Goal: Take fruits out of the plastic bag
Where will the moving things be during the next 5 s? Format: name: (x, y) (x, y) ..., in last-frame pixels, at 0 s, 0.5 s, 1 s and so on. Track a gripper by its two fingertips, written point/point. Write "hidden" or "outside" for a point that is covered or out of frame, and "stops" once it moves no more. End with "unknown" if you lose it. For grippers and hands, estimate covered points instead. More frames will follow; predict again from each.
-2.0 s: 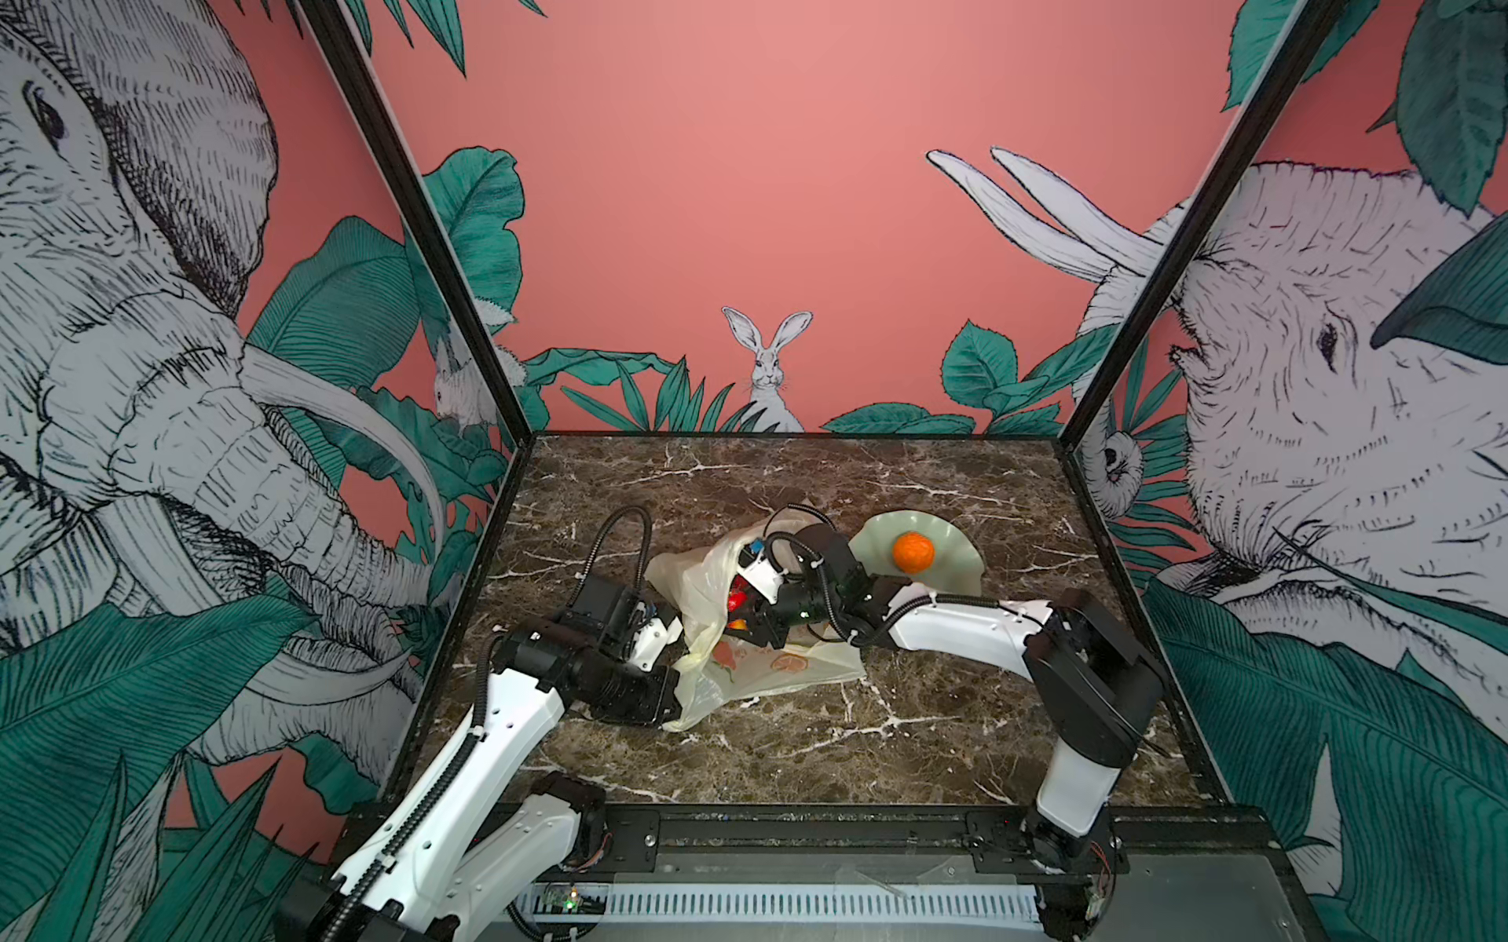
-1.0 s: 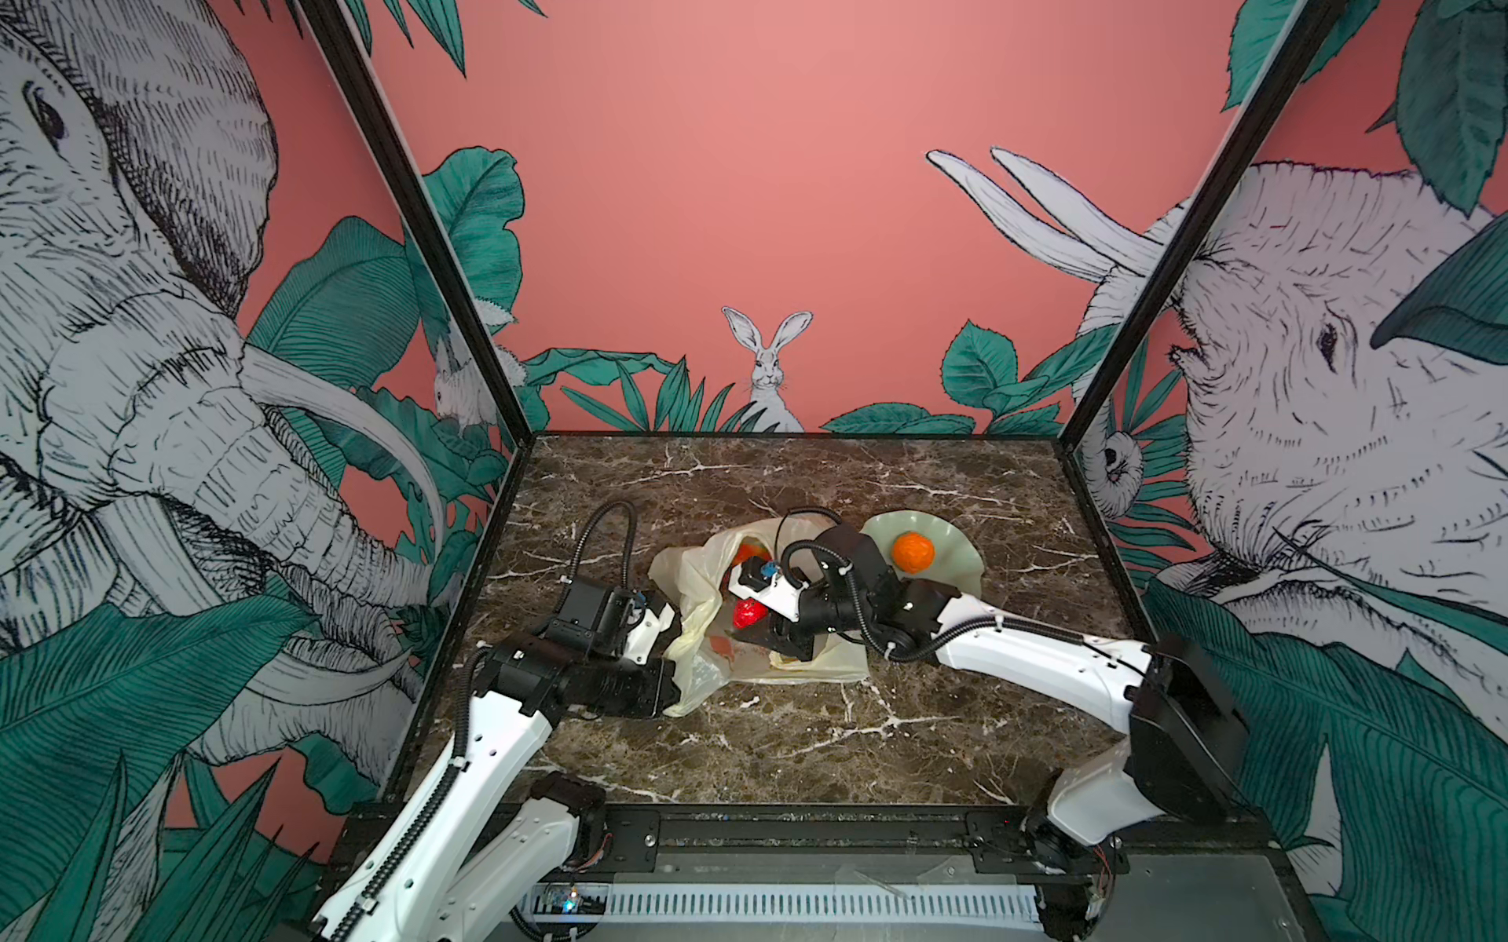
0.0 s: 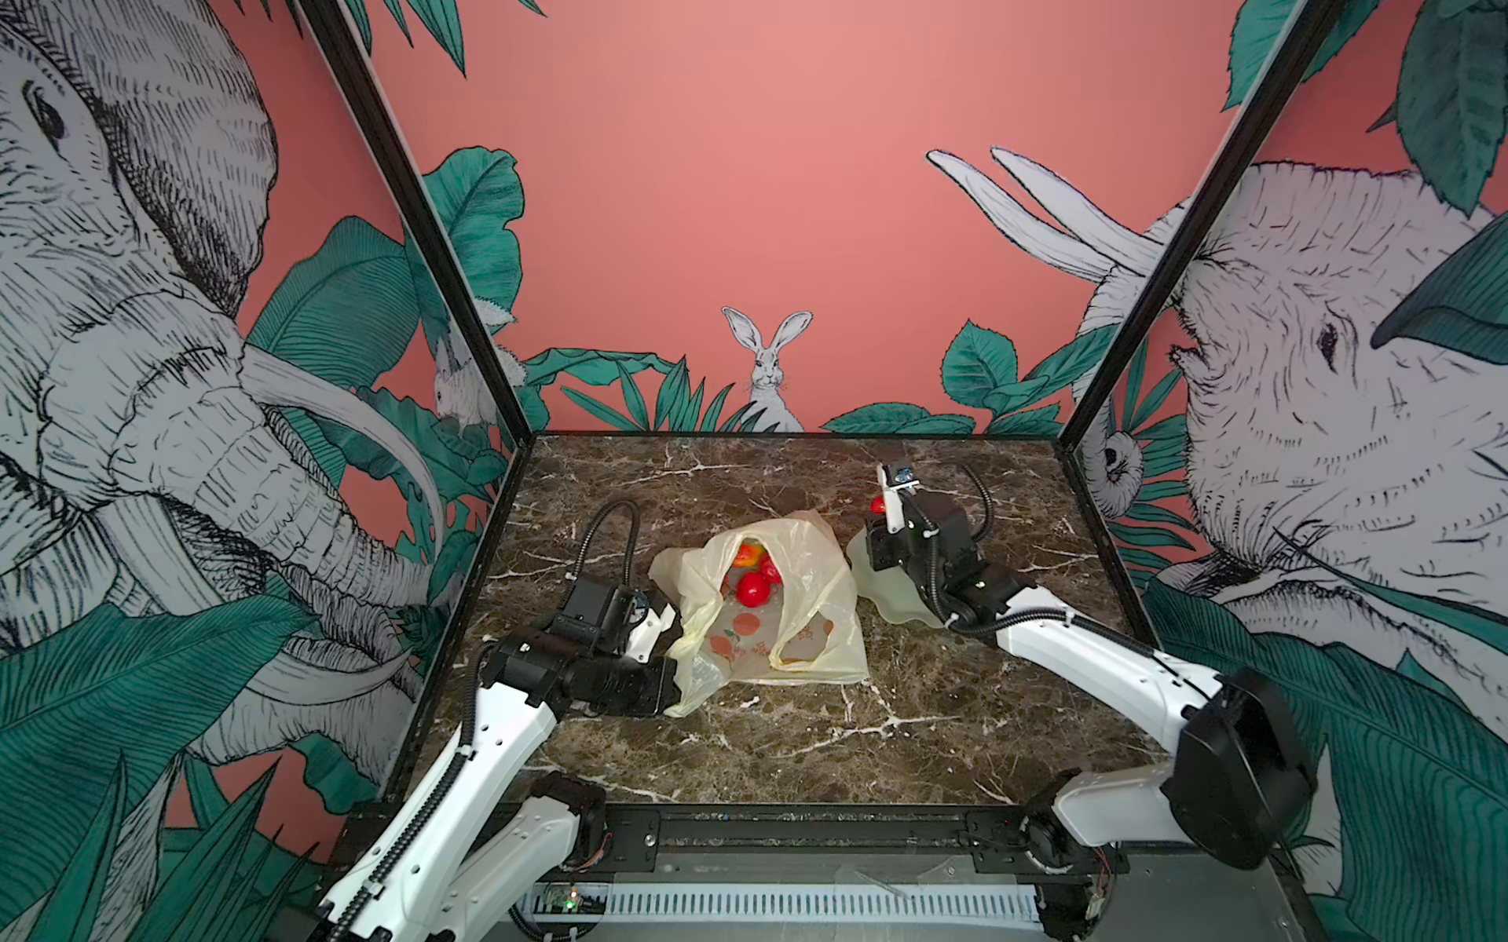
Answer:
red-yellow mango: (881, 513) hidden (891, 584) (888, 584) (888, 582) hidden hidden (884, 577) stops
right gripper: (870, 530)/(895, 516) (874, 565)/(902, 560) (872, 582)/(905, 579) (868, 576)/(908, 573) (845, 578)/(881, 569) (770, 627)/(789, 600) (738, 644)/(750, 609) (739, 632)/(753, 598) (745, 636)/(756, 600) (747, 647)/(754, 607) (733, 624)/(754, 589)

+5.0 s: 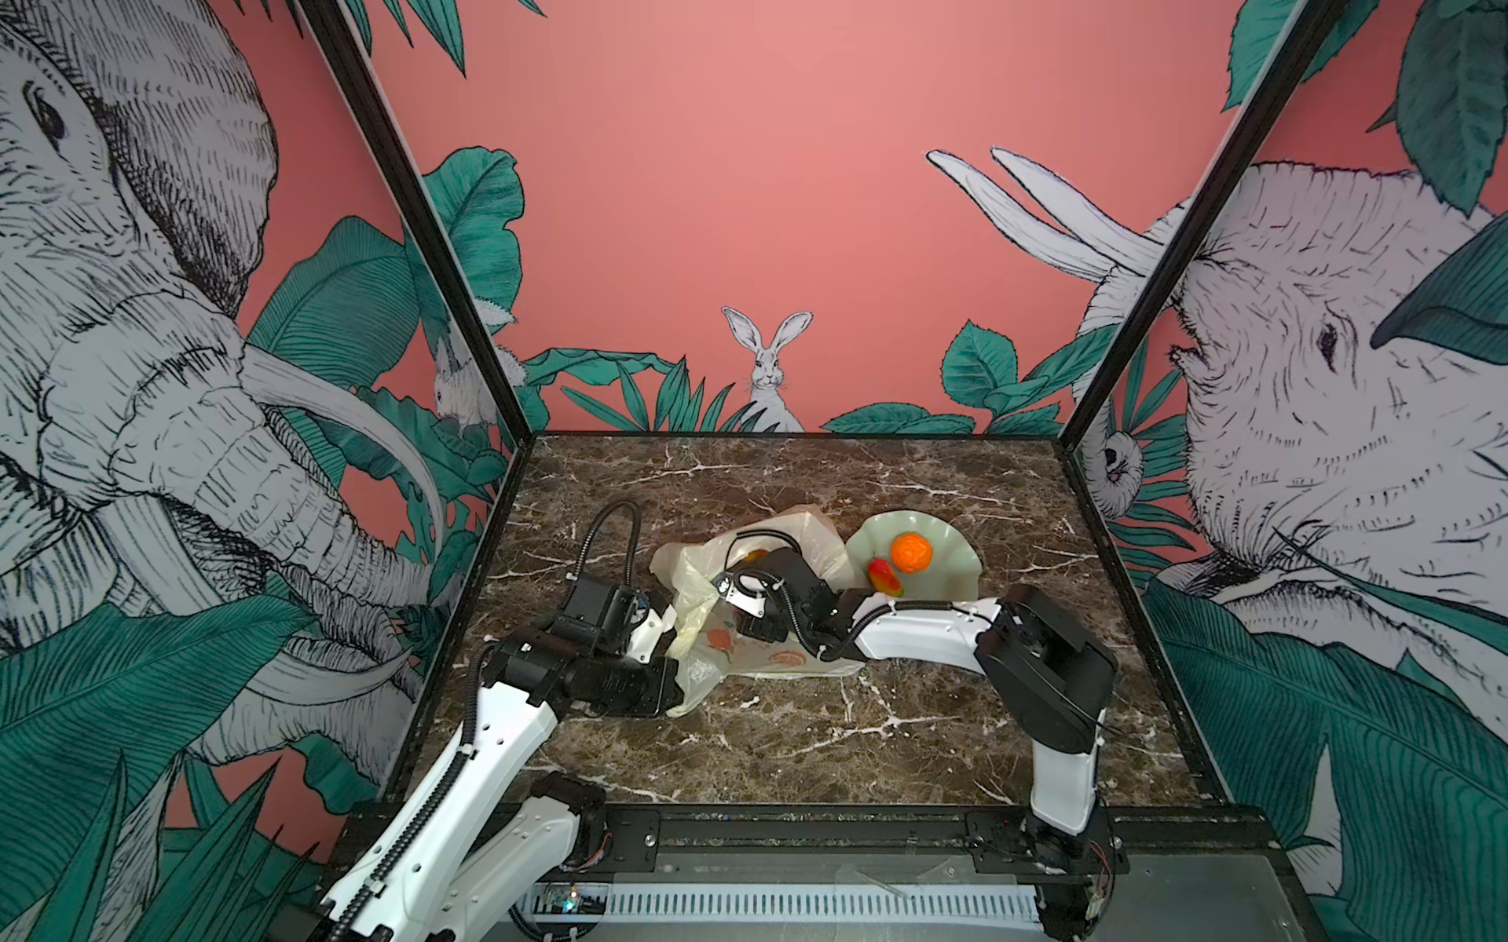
red apple: hidden hidden hidden hidden (742, 596) (747, 612) (754, 619) (766, 605) (801, 579) (898, 560) hidden
left gripper: (683, 692)/(681, 699) (688, 695)/(686, 702) (690, 695)/(688, 702) (690, 695)/(688, 702) (690, 695)/(688, 702) (686, 671)/(683, 678) (690, 655)/(688, 662) stops
right gripper: (733, 624)/(754, 589) (726, 610)/(752, 579) (726, 603)/(749, 577) (733, 603)/(752, 579) (728, 617)/(747, 589) (733, 633)/(749, 605) (742, 641)/(759, 610) (752, 624)/(770, 596) (782, 598)/(808, 572) (888, 582)/(912, 556) (902, 589)/(928, 572)

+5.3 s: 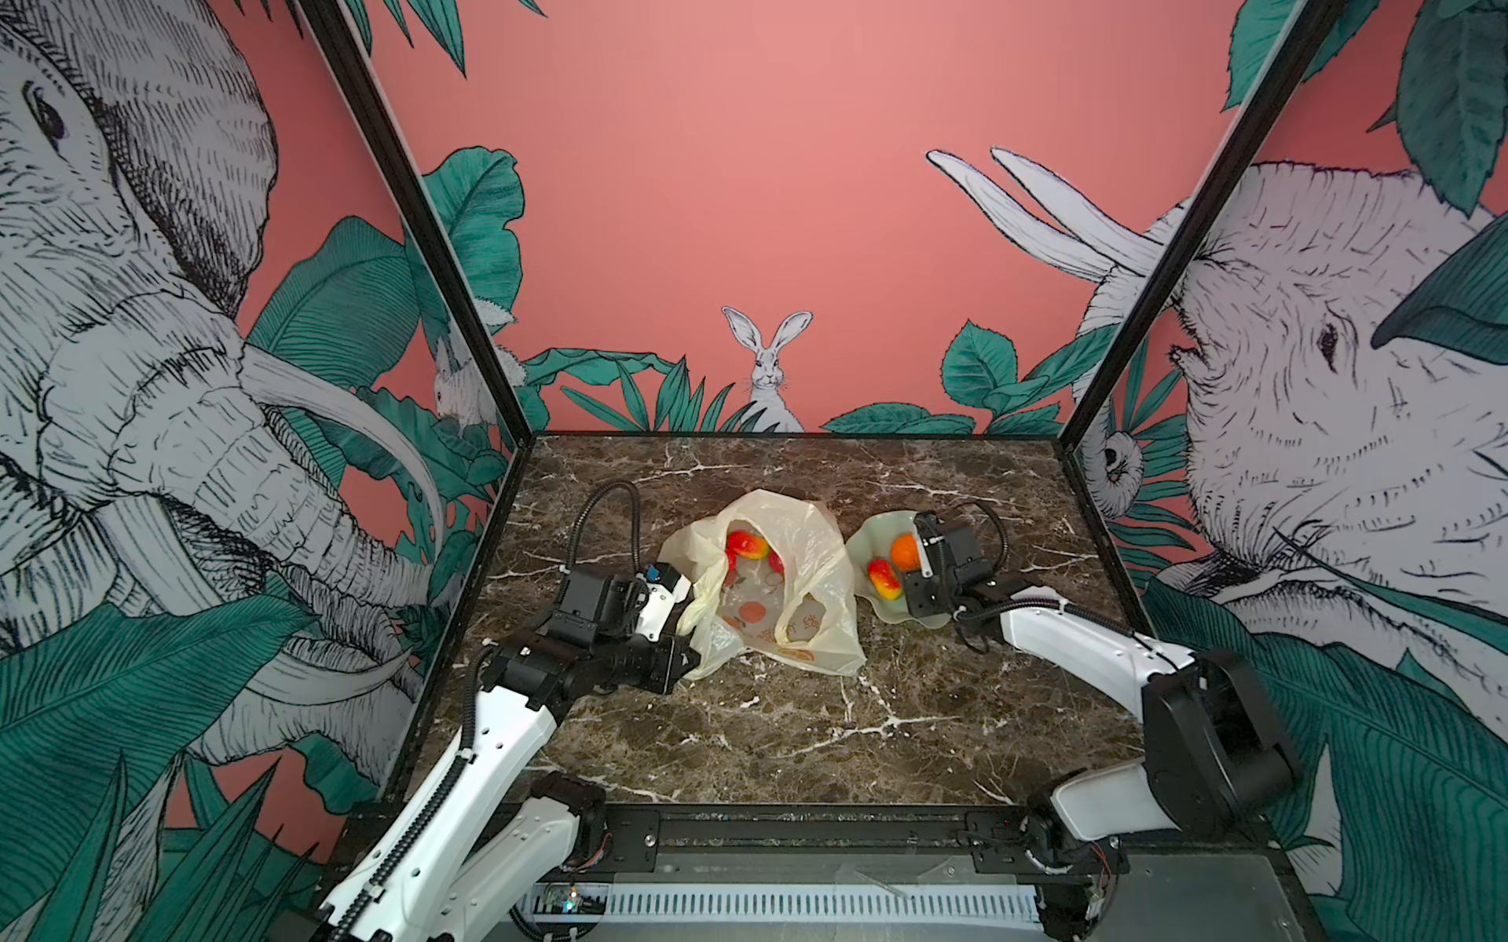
left gripper: (700, 655)/(697, 662) (700, 655)/(697, 662) (700, 655)/(697, 662) (700, 655)/(697, 662) (698, 655)/(696, 662) (691, 661)/(688, 668) (681, 674)/(678, 681) (678, 681)/(675, 688) (682, 681)/(680, 688) stops
right gripper: (909, 593)/(938, 582) (907, 593)/(938, 583) (905, 593)/(939, 584) (890, 593)/(928, 581) (814, 603)/(842, 580) (749, 622)/(766, 590) (726, 626)/(741, 592) (727, 611)/(744, 577) (756, 585)/(778, 554) stops

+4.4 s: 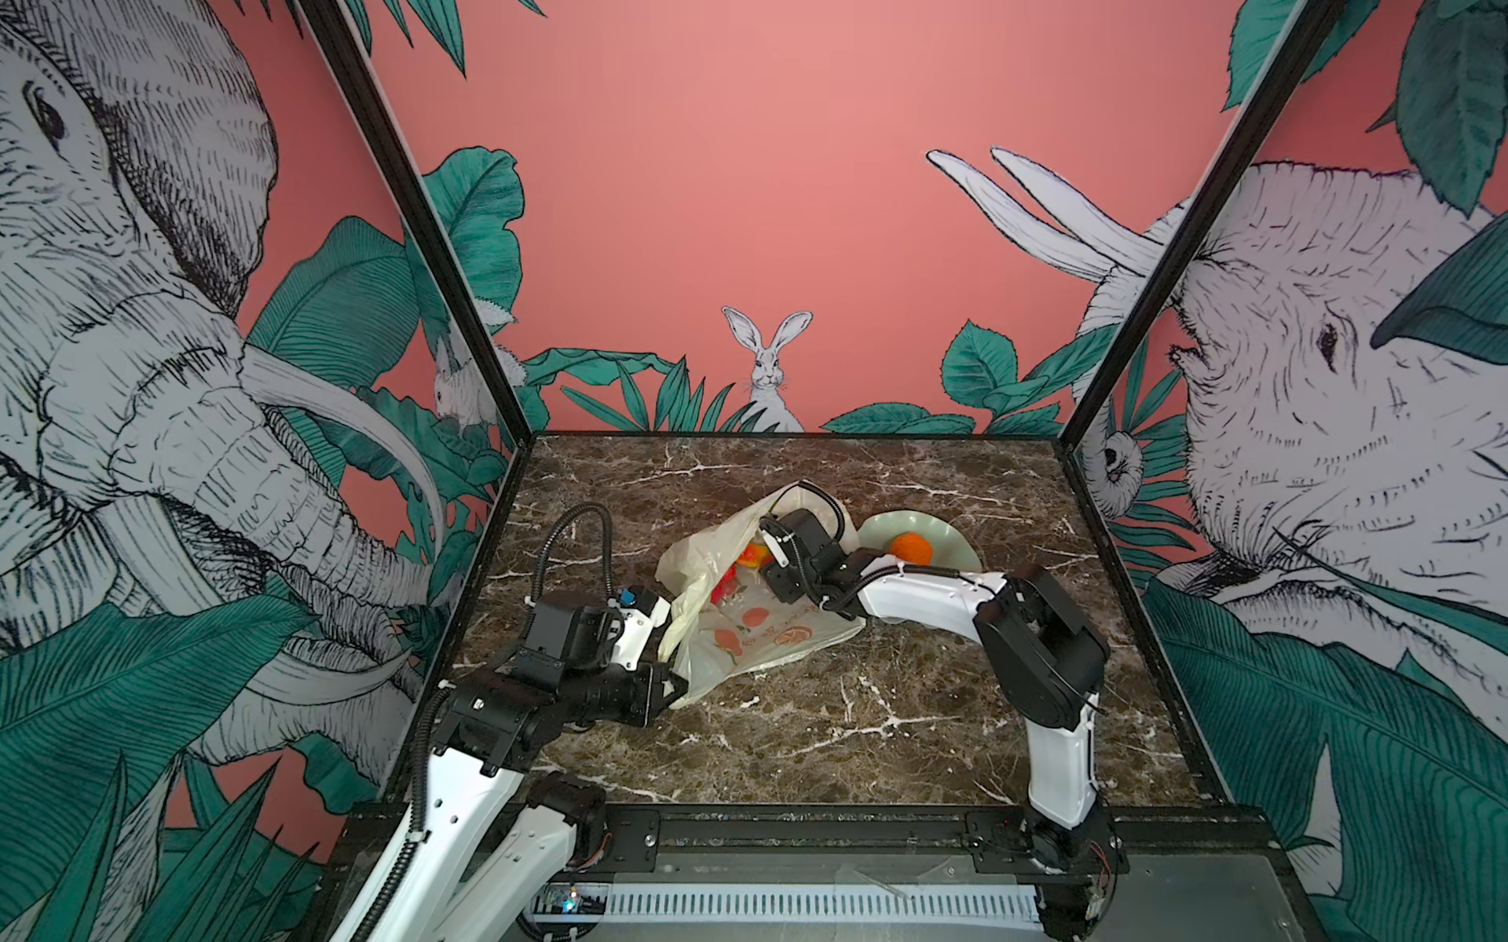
crimson round fruit: hidden hidden hidden (768, 560) (768, 560) (768, 560) (764, 565) (756, 573) (749, 583) (756, 584) (825, 551)
left gripper: (688, 683)/(686, 690) (691, 681)/(689, 688) (694, 681)/(691, 688) (695, 681)/(693, 688) (695, 681)/(693, 688) (695, 681)/(693, 688) (692, 681)/(690, 688) (692, 673)/(690, 680) (695, 660)/(693, 667) (697, 650)/(695, 657) (697, 648)/(695, 655)
right gripper: (763, 577)/(789, 549) (760, 577)/(788, 547) (757, 576)/(786, 546) (754, 575)/(784, 547) (755, 575)/(782, 549) (758, 575)/(780, 551) (750, 580)/(773, 555) (742, 591)/(764, 563) (737, 601)/(757, 572) (746, 603)/(766, 573) (814, 569)/(836, 541)

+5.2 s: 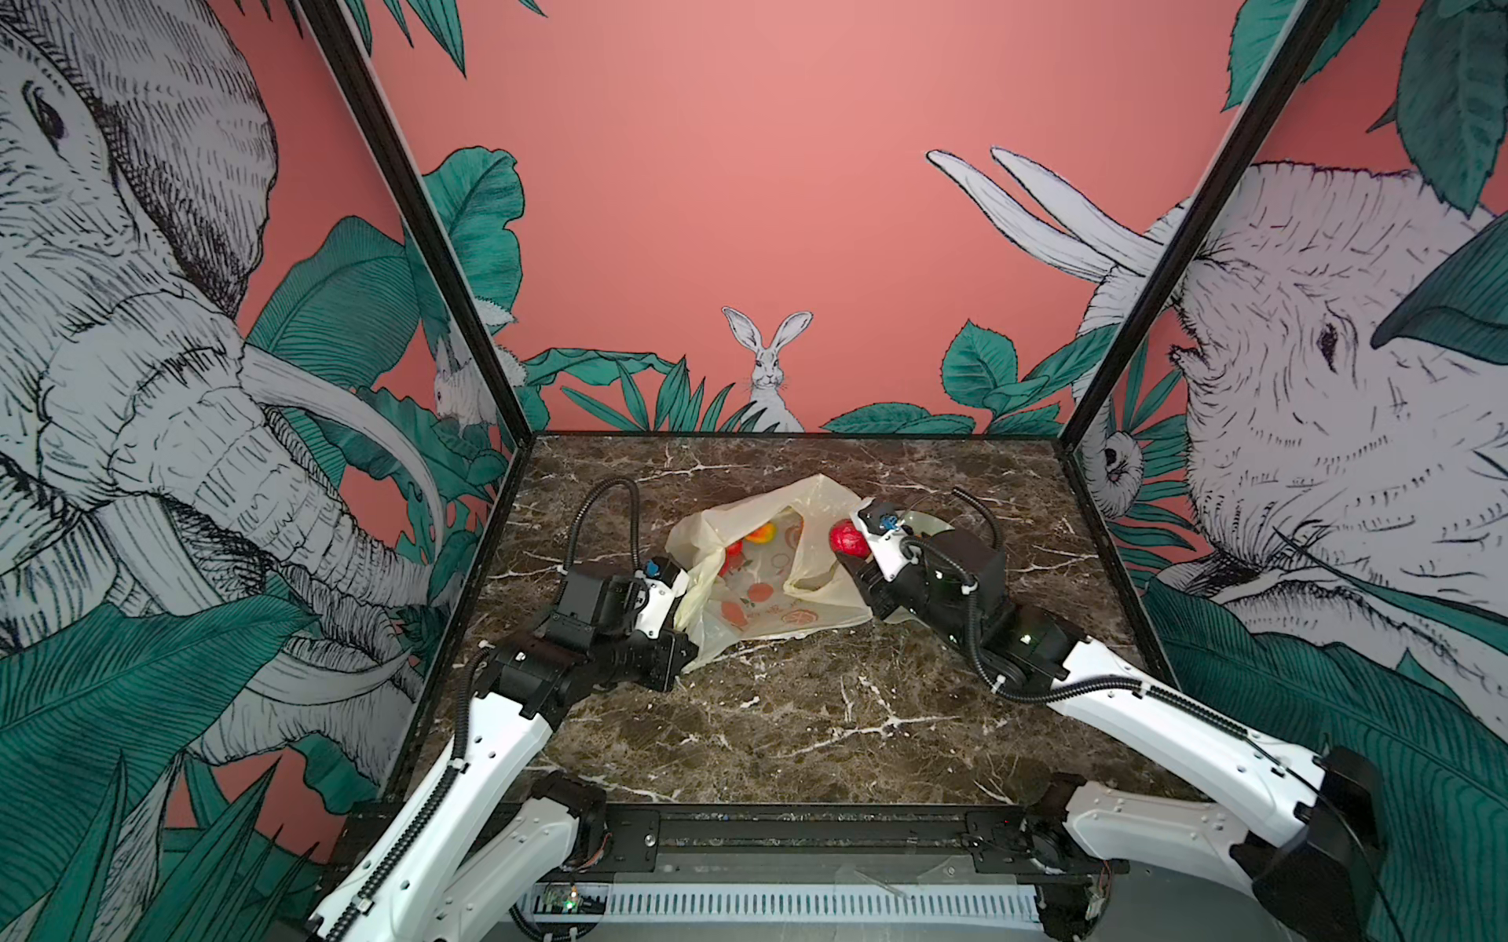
crimson round fruit: (848, 539) (918, 540) hidden hidden hidden hidden hidden hidden hidden hidden hidden
right gripper: (836, 558)/(860, 530) (907, 560)/(931, 535) (927, 574)/(947, 549) (924, 582)/(940, 553) (926, 578)/(940, 546) (909, 574)/(919, 541) (807, 569)/(825, 539) (758, 568)/(778, 540) (738, 569)/(755, 541) (733, 564)/(750, 536) (742, 554)/(759, 526)

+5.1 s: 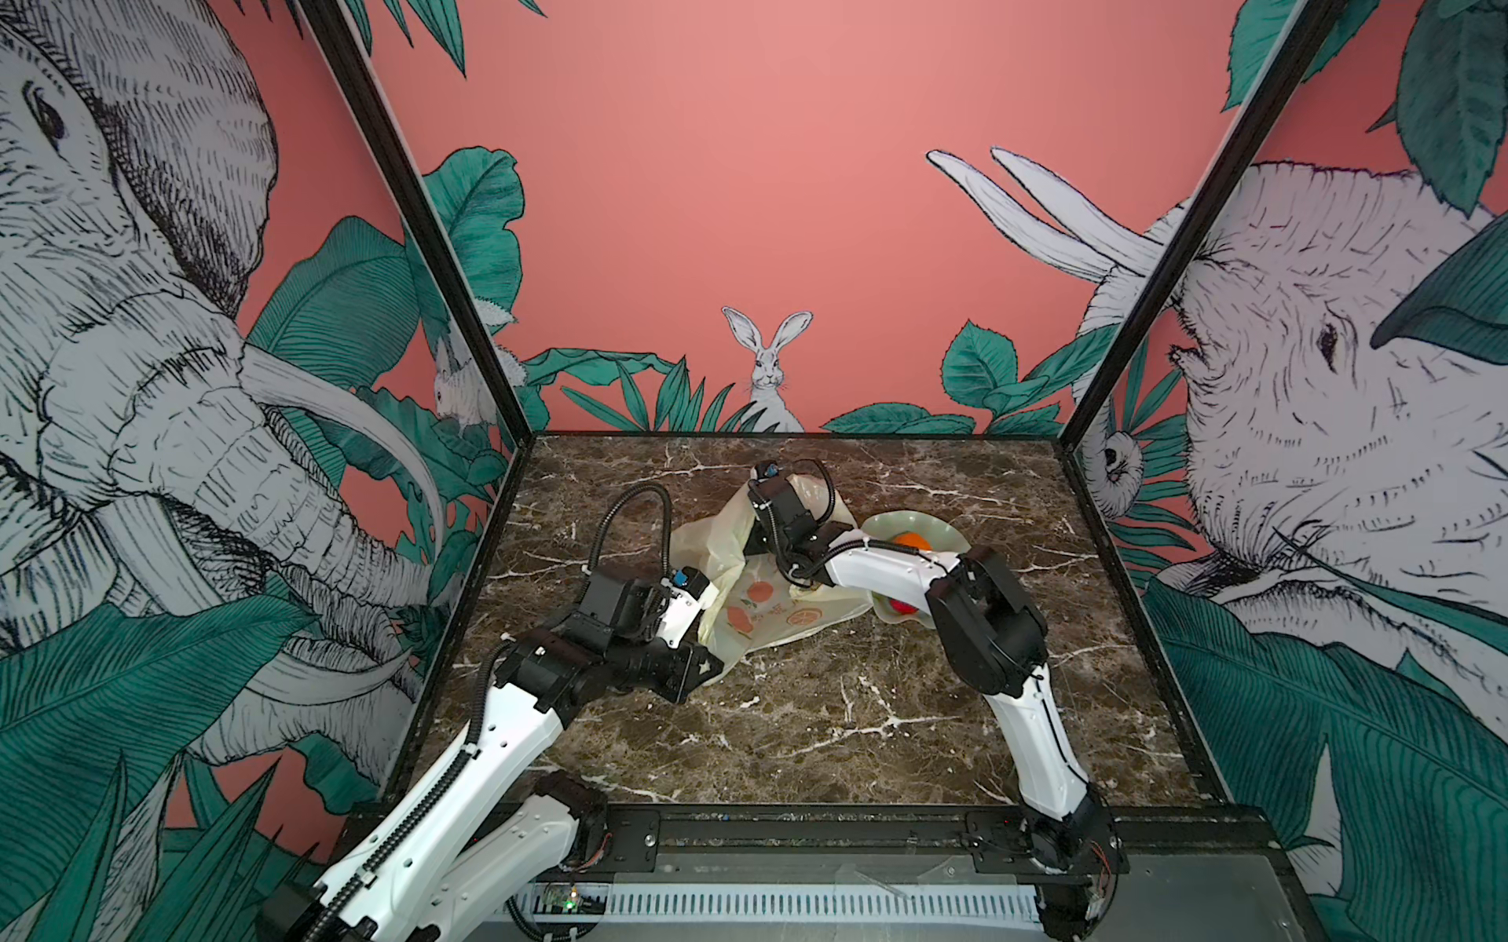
translucent plastic bag: (761, 572) (754, 567) (742, 563) (740, 564) (734, 559) stops
left gripper: (723, 662)/(721, 669) (724, 655)/(721, 662) (726, 656)/(724, 663) (728, 660)/(726, 667) (728, 661)/(726, 668) (729, 659)/(727, 666) (731, 659)/(729, 666) (734, 659)/(731, 666) (739, 659)/(736, 666) (748, 656)/(745, 663) (754, 655)/(752, 662)

